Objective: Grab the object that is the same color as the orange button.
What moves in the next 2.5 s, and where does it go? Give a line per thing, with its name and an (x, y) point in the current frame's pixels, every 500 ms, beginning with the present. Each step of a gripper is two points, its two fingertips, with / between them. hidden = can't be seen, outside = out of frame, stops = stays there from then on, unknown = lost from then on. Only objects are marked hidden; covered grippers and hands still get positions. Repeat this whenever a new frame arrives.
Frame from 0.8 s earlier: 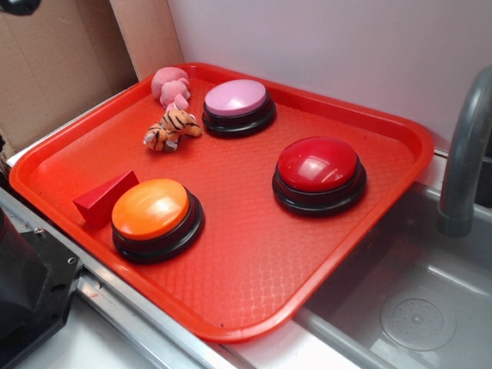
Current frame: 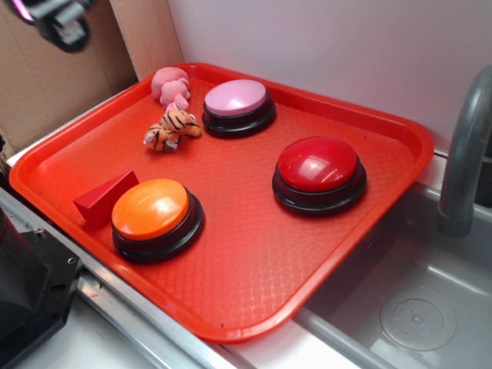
orange plush tiger: (172, 130) (172, 130) (171, 129) (164, 121) (154, 110) (146, 71)
robot's right gripper: (44, 23)/(77, 42) (120, 66)/(155, 93) (143, 103)/(173, 131) (157, 123)/(184, 147) (151, 131)/(170, 141) (146, 70)/(171, 73)

